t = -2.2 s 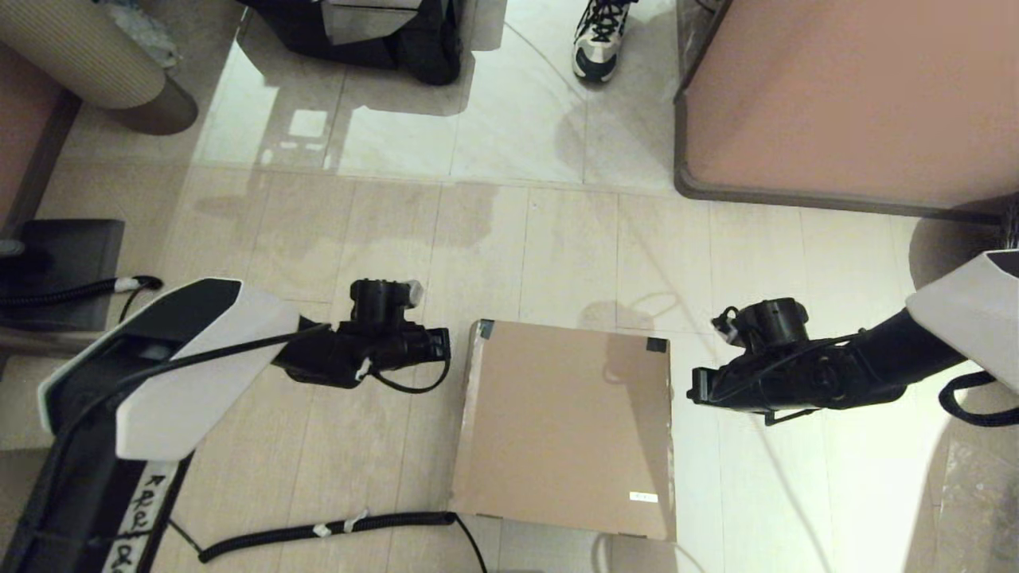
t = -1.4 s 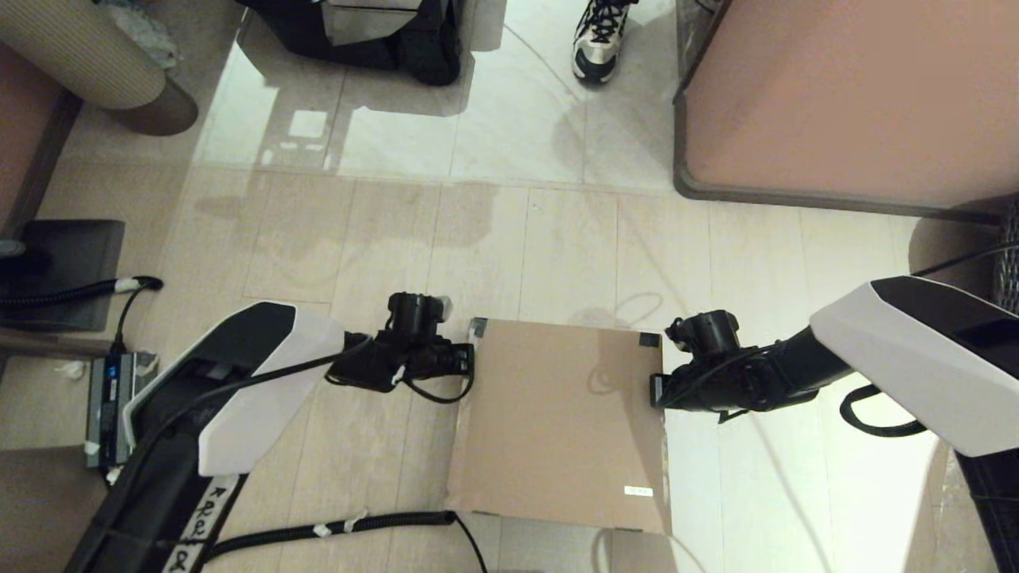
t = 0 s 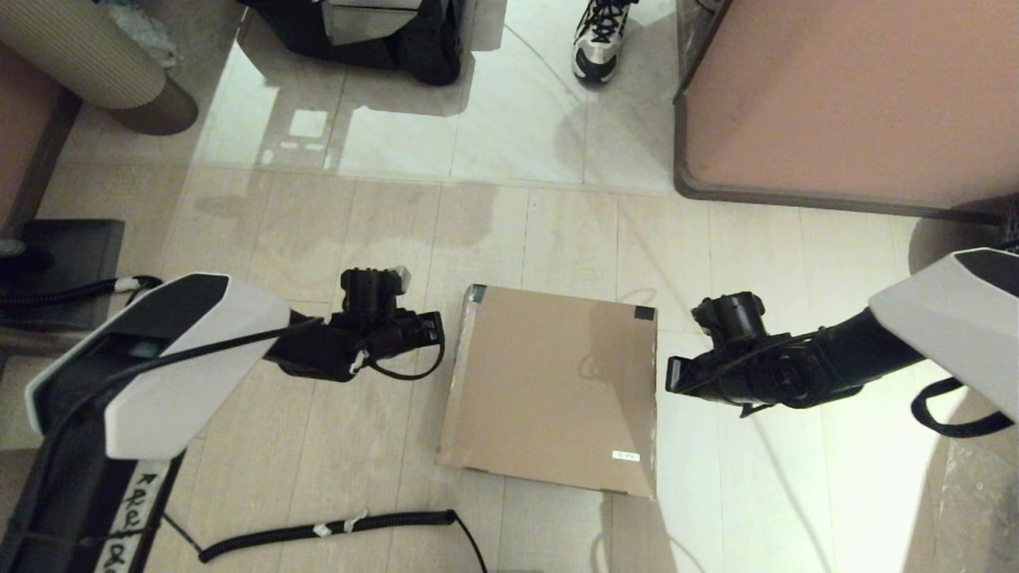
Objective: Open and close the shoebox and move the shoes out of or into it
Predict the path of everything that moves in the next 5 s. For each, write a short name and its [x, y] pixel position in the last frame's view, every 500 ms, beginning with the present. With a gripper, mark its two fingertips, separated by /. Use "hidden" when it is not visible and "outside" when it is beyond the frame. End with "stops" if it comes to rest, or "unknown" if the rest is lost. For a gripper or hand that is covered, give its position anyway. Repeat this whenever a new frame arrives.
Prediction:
robot's left gripper: [436, 331]/[437, 331] [432, 365]/[433, 365] [460, 403]/[462, 403] [462, 419]/[464, 419] [463, 418]/[465, 418] [462, 411]/[464, 411] [448, 436]/[450, 436] [444, 460]/[446, 460] [397, 430]/[399, 430] [177, 418]/[180, 417] [42, 456]/[46, 455]
robot's right gripper: [674, 379]/[676, 379] [665, 429]/[667, 429] [642, 469]/[644, 470] [636, 482]/[638, 483] [630, 492]/[632, 493] [634, 488]/[636, 489] [633, 479]/[635, 479] [623, 453]/[625, 453] [647, 413]/[649, 413] [858, 369]/[861, 370] outside

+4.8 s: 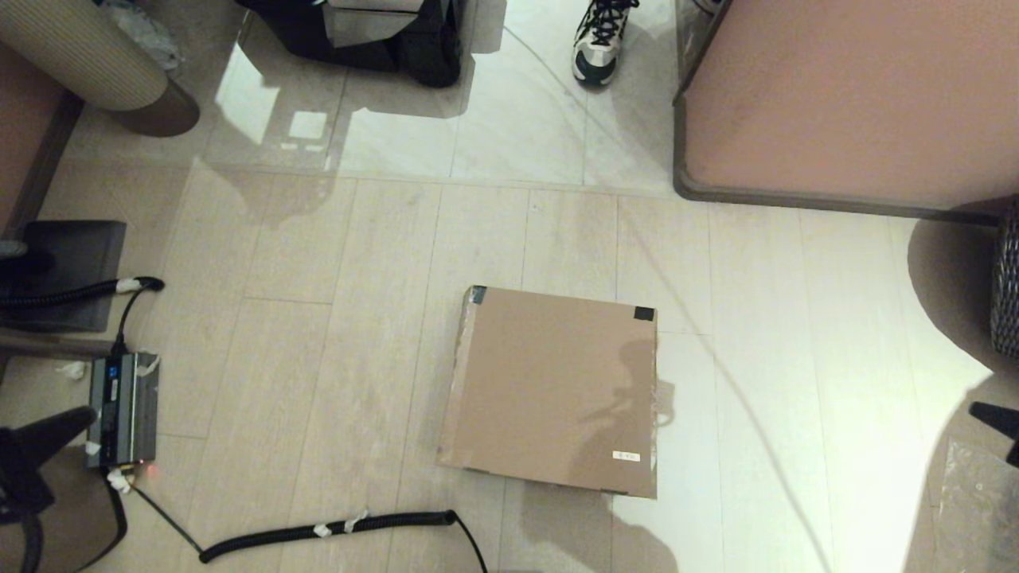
brown cardboard shoebox: [551, 390] [551, 390] [551, 390] [551, 390] [551, 392] [551, 397] [551, 402] [550, 413] [549, 431] [547, 451] [546, 472]
robot's left gripper: [75, 422]/[79, 421] outside outside outside outside outside stops
robot's right gripper: [969, 401]/[972, 402] [1015, 564]/outside outside outside outside outside outside outside stops

